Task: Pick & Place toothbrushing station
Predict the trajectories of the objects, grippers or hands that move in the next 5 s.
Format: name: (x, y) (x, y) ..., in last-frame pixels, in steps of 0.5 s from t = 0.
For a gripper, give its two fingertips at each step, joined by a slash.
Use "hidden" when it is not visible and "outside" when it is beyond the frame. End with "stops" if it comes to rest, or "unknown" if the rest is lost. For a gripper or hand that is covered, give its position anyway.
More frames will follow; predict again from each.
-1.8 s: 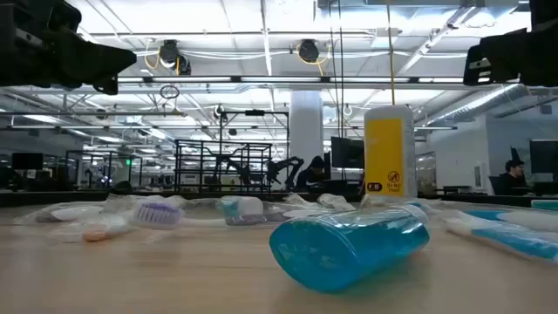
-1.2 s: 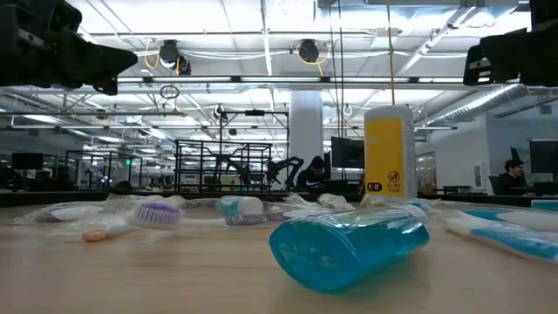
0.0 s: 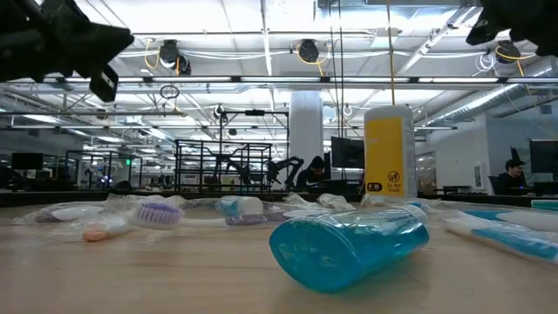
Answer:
wrapped blue and white toothbrush: hidden hidden hidden hidden hidden hidden hidden hidden (113, 62) (167, 61) (193, 87)
robot's left gripper: (132, 36)/(128, 31) (147, 42)/(145, 37) (38, 125)/(39, 121) outside outside outside outside (4, 173)/(5, 173) (159, 33)/(160, 33) (194, 1)/(194, 0) (200, 60)/(200, 60)
robot's right gripper: outside (415, 4)/(415, 5) (381, 62)/(381, 62) (375, 94)/(376, 97) (373, 100)/(377, 104) (374, 102)/(378, 105) (374, 101)/(378, 105) (374, 101)/(378, 105) (374, 101)/(378, 105) (373, 101)/(378, 105) (371, 96)/(373, 103)

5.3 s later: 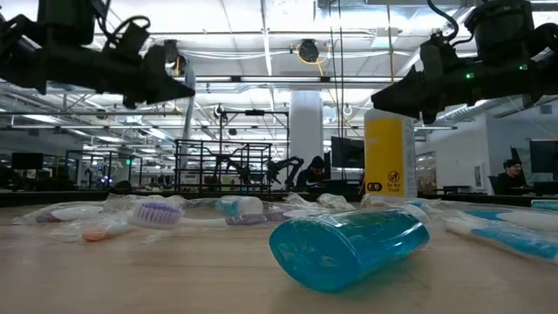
wrapped blue and white toothbrush: (187, 117) (188, 147) (190, 147) (198, 147) stops
wrapped white and purple toothbrush: (85, 212) (85, 212) (85, 212) (85, 212) (85, 212) (85, 212) (85, 212) (85, 212) (87, 211) (95, 207) (100, 196)
robot's left gripper: (195, 92)/(195, 92) (194, 126)/(197, 125) (193, 92)/(201, 89) (186, 62)/(192, 56) (185, 66)/(192, 61) (195, 63)/(197, 51) (193, 43)/(196, 30) (159, 131)/(170, 121) (146, 196)/(161, 192) (140, 210)/(155, 208) (136, 217)/(144, 217)
robot's right gripper: (371, 97)/(373, 102) (371, 91)/(373, 97) (371, 96)/(374, 103) (364, 100)/(365, 111) (328, 116)/(329, 126) (313, 142)/(316, 149) (294, 136)/(296, 141) (295, 141)/(296, 144) stops

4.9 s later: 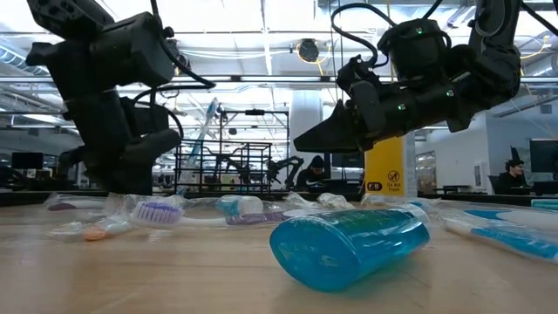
wrapped white and purple toothbrush: (97, 206) (113, 158) (128, 110) (164, 59) (205, 46) (208, 92) (205, 121) (204, 129) (202, 137) stops
robot's left gripper: (135, 215)/(146, 216) (128, 203)/(129, 203) (155, 115)/(155, 115) (204, 17)/(204, 17) (238, 19)/(238, 19) (221, 65)/(221, 65) (221, 101)/(222, 101) (214, 95)/(214, 95) (217, 108)/(218, 108) (210, 115)/(215, 113) (196, 83)/(206, 79)
robot's right gripper: (296, 145)/(297, 148) (296, 147)/(298, 150) (299, 154)/(301, 158) (299, 154)/(301, 158) (299, 154)/(301, 158) (299, 154)/(301, 158) (300, 156)/(301, 159) (303, 164)/(305, 167) stops

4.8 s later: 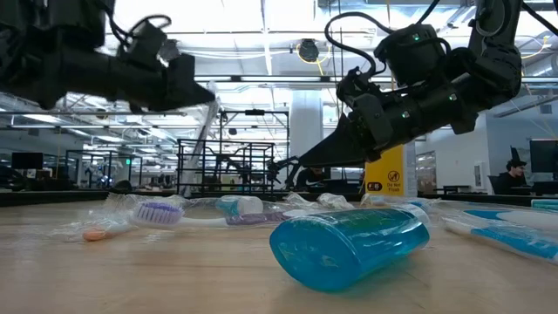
small blue mouthwash bottle: (239, 208) (239, 208) (239, 208) (239, 208) (239, 208) (239, 208) (227, 207) (226, 207) (226, 207) (223, 207) (221, 207)
robot's left gripper: (205, 98)/(215, 94) (196, 39)/(202, 34) (210, 18)/(217, 15) (203, 32)/(194, 24) (199, 89)/(190, 87) (207, 117)/(198, 118) (207, 115)/(197, 116) (210, 157)/(197, 166) (233, 174)/(204, 196) (251, 190)/(214, 212) (249, 206)/(213, 222)
robot's right gripper: (302, 162)/(304, 165) (297, 142)/(298, 147) (258, 90)/(261, 103) (246, 117)/(259, 128) (247, 171)/(263, 177) (237, 185)/(254, 191) (253, 211)/(271, 211) (245, 210)/(261, 211) (248, 215)/(261, 216) (289, 197)/(294, 199) (309, 214)/(312, 213)

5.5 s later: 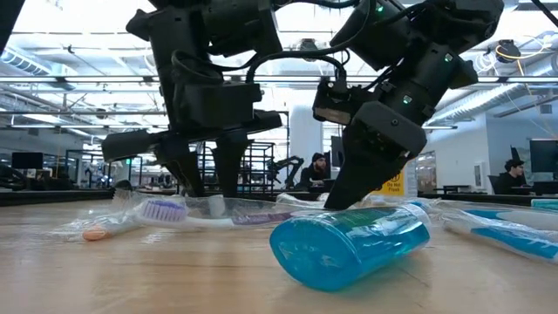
small blue mouthwash bottle: (218, 207) (223, 206) (226, 206) (226, 206) (227, 206) (228, 206) (230, 206) (232, 205) (234, 194) (238, 171) (254, 162)
robot's left gripper: (236, 216)/(216, 224) (240, 205)/(220, 215) (239, 163)/(207, 179) (215, 162)/(220, 165) (211, 184)/(224, 183) (204, 192)/(217, 191) (208, 208)/(222, 207) (209, 214)/(219, 215) (215, 190)/(221, 190) (200, 178)/(205, 173) (223, 164)/(228, 155)
robot's right gripper: (329, 216)/(330, 215) (331, 217)/(331, 216) (331, 217)/(330, 216) (329, 216)/(330, 215) (325, 213)/(327, 213) (320, 209)/(322, 210) (320, 209)/(322, 210) (321, 211)/(323, 213) (309, 200)/(309, 201) (273, 117)/(265, 120) (262, 123)/(257, 117)

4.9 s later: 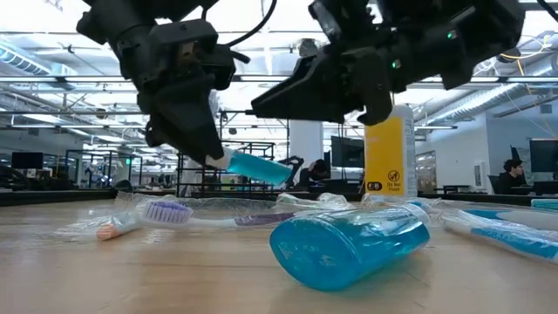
small blue mouthwash bottle: (250, 166) (268, 146) (277, 138) (278, 139) (279, 140) (281, 134) (292, 76) (300, 22) (280, 41) (269, 53) (269, 53)
robot's left gripper: (218, 167)/(223, 158) (247, 144)/(251, 131) (249, 143)/(253, 129) (250, 142)/(255, 128) (250, 143)/(256, 126) (252, 143)/(256, 120) (224, 26)/(217, 12) (212, 13)/outside (239, 43)/(235, 33) (259, 50)/(253, 40) (270, 53)/(266, 45)
robot's right gripper: (258, 112)/(255, 107) (277, 158)/(271, 138) (283, 164)/(278, 151) (283, 163)/(280, 154) (284, 165)/(281, 156) (288, 172)/(284, 165) (295, 90)/(292, 87) (290, 40)/(287, 45) (262, 68)/(261, 73) stops

